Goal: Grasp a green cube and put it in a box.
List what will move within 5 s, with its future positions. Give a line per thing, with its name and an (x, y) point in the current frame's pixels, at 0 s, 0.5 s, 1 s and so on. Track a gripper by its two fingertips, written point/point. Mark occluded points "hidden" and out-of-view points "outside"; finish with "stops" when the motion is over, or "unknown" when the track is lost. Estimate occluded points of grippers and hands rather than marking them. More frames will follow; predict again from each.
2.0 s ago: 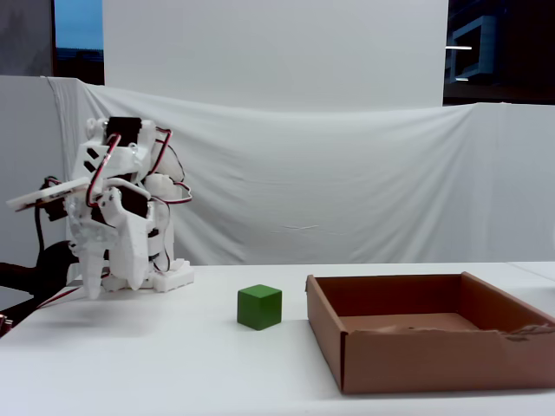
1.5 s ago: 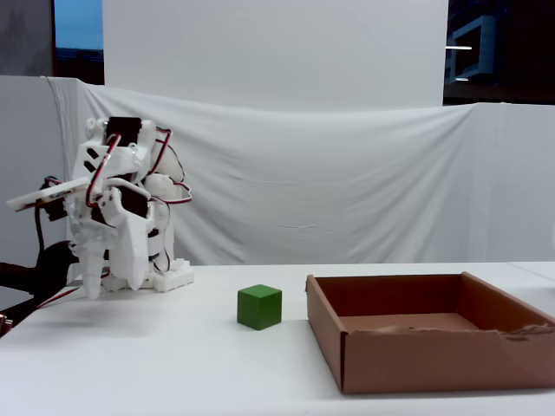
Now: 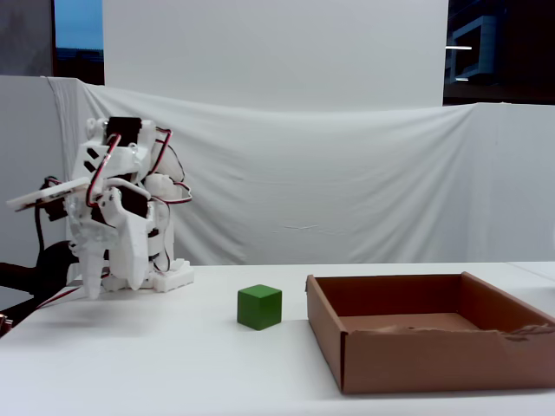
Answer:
white robot gripper: (93, 298)/(135, 289) (105, 299)/(157, 285) (131, 287)/(191, 271) (175, 273)/(234, 257) (205, 283)/(258, 270) (219, 294)/(266, 279) (226, 302)/(270, 286) (232, 306)/(274, 290) (239, 311)/(278, 294) (244, 314)/(280, 298) (247, 314)/(277, 300)

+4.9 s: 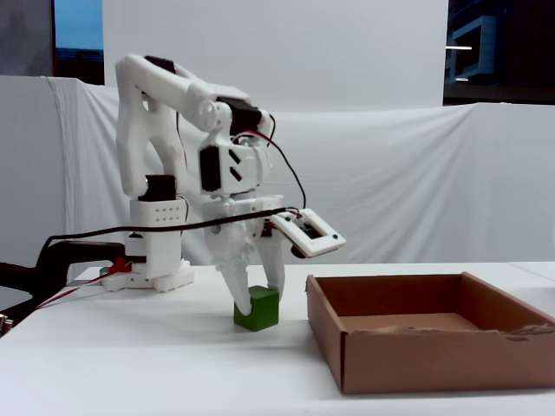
green cube: (257, 308) (258, 300) (262, 277) (286, 252) (314, 233) (333, 247) (343, 260) (352, 272) (361, 288) (367, 306) (369, 312)
white robot gripper: (246, 314)/(277, 300) (249, 306)/(278, 292) (253, 283)/(280, 270) (279, 256)/(301, 243) (310, 236)/(327, 224) (330, 250)/(346, 237) (341, 264)/(356, 250) (351, 277)/(366, 263) (360, 294)/(375, 278) (366, 312)/(381, 294) (366, 312)/(382, 296)

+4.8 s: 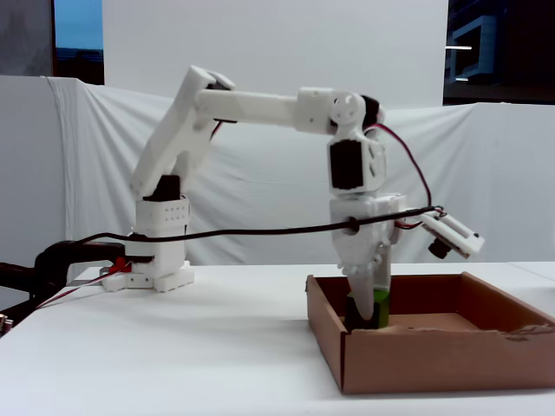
white robot gripper: (367, 319)/(382, 301) (364, 299)/(381, 286) (298, 285)/(329, 275) (176, 283)/(234, 276) (99, 300)/(144, 297) (91, 302)/(128, 299) (95, 299)/(130, 295) stops

